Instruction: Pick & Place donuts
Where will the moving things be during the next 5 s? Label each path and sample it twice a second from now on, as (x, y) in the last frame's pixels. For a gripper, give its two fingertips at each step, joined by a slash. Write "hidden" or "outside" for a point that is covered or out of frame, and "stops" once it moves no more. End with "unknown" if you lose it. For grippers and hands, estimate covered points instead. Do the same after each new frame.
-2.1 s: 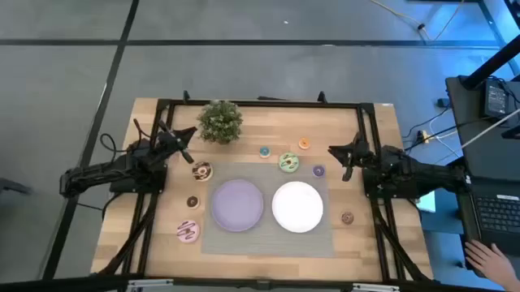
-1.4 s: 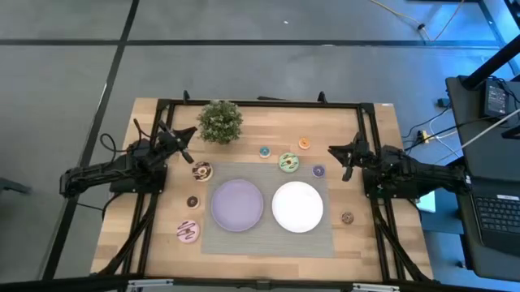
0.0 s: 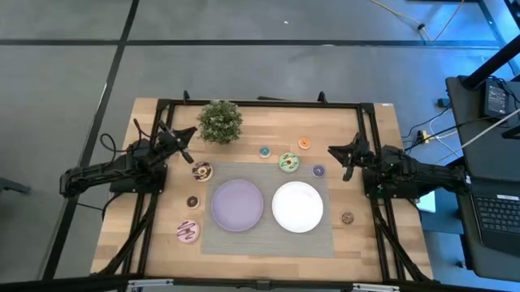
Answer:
robot's right gripper: (328, 150)/(329, 148) (336, 134)/(339, 130) (338, 132)/(342, 126) (335, 133)/(339, 125) (328, 153)/(335, 151) (321, 167)/(329, 165) (320, 171)/(329, 168) (318, 170)/(326, 167) (320, 171)/(324, 170) (322, 171)/(323, 170) (315, 177)/(316, 177)

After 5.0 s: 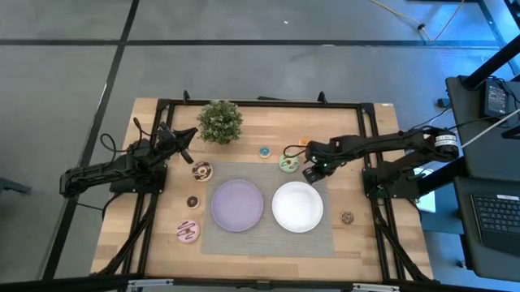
robot's right gripper: (315, 177)/(316, 177) (303, 184)/(303, 183) (296, 192)/(297, 191) (297, 195)/(297, 194) (295, 194)/(299, 192) (328, 206)/(332, 202) (350, 217)/(354, 214) (353, 216)/(357, 214) (347, 221)/(352, 219) (344, 221)/(349, 219) (345, 222)/(348, 220)

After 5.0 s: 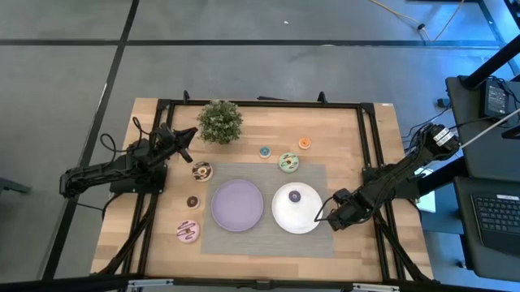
robot's left gripper: (197, 129)/(197, 129) (197, 129)/(197, 129) (197, 129)/(197, 130) (197, 129)/(197, 130) (197, 129)/(197, 130) (196, 128)/(197, 129) (195, 126)/(198, 130) (189, 123)/(188, 128) (184, 122)/(182, 128) (211, 155)/(212, 162) (203, 171)/(206, 176)
robot's right gripper: (345, 222)/(348, 220) (347, 222)/(347, 222) (330, 213)/(330, 212) (313, 206)/(314, 206) (313, 210)/(313, 209) (311, 209)/(314, 205) (314, 193)/(318, 189) (318, 189)/(322, 184) (318, 188)/(322, 183) (320, 184)/(324, 179) (320, 184)/(325, 179)

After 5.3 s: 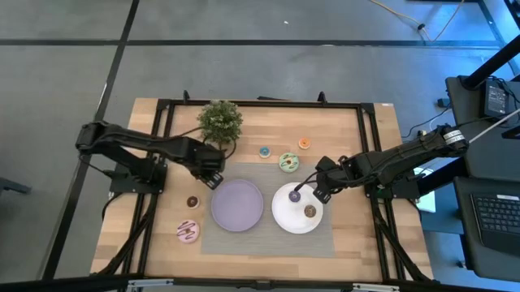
large chocolate donut: hidden hidden (202, 171) (202, 171) (202, 172) (206, 175) (229, 193) (234, 202) hidden hidden hidden
robot's left gripper: (203, 172)/(208, 176) (205, 170)/(210, 173) (205, 172)/(210, 175) (206, 173)/(209, 175) (206, 176)/(206, 176) (208, 177)/(208, 178) (235, 197)/(235, 198) (233, 207)/(233, 208) (233, 205)/(233, 207) (231, 206)/(232, 211) (239, 193)/(240, 201)
robot's right gripper: (320, 184)/(325, 179) (321, 185)/(325, 180) (321, 185)/(325, 180) (321, 185)/(325, 180) (321, 185)/(325, 180) (321, 185)/(325, 180) (321, 185)/(324, 180) (320, 185)/(324, 180) (320, 186)/(323, 181) (319, 186)/(323, 181) (311, 176)/(315, 170)

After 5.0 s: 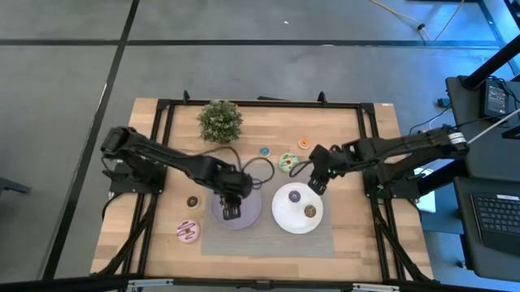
large chocolate donut: hidden (230, 204) (230, 204) (230, 204) (230, 204) (225, 205) (220, 207) stops
purple plate: (236, 204) (236, 204) (236, 204) (236, 204) (235, 204) (232, 206) (227, 207) stops
robot's left gripper: (239, 193)/(240, 201) (247, 179)/(248, 186) (248, 193)/(249, 200) (246, 196)/(248, 203) (243, 199)/(244, 206) (237, 201)/(238, 207) (230, 202)/(231, 209) (238, 198)/(240, 204) (257, 174)/(257, 181) (252, 167)/(251, 175) (245, 161)/(244, 169)
robot's right gripper: (311, 176)/(315, 170) (307, 162)/(314, 153) (307, 161)/(314, 153) (307, 161)/(314, 153) (307, 161)/(314, 153) (307, 161)/(314, 153) (307, 161)/(314, 153) (306, 162)/(313, 153) (296, 167)/(303, 159) (293, 161)/(301, 154) (291, 162)/(299, 156)

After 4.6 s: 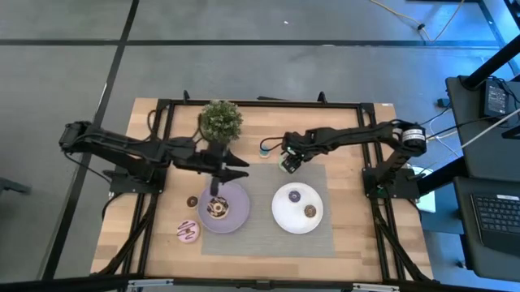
large green donut: (288, 162) (288, 162) (289, 162) (290, 160) (286, 161) (266, 170) (247, 178) (240, 195) (239, 204) stops
robot's left gripper: (248, 166)/(247, 173) (245, 160)/(244, 168) (245, 160)/(244, 168) (245, 161)/(244, 168) (245, 158)/(244, 165) (241, 148)/(241, 156) (205, 133)/(202, 142) (212, 136)/(211, 144) stops
robot's right gripper: (293, 161)/(301, 155) (291, 162)/(299, 156) (291, 163)/(299, 158) (294, 161)/(296, 159) (294, 157)/(295, 156) (269, 168)/(270, 166) (251, 175)/(251, 174) (244, 193)/(245, 191) (243, 201)/(244, 200) stops

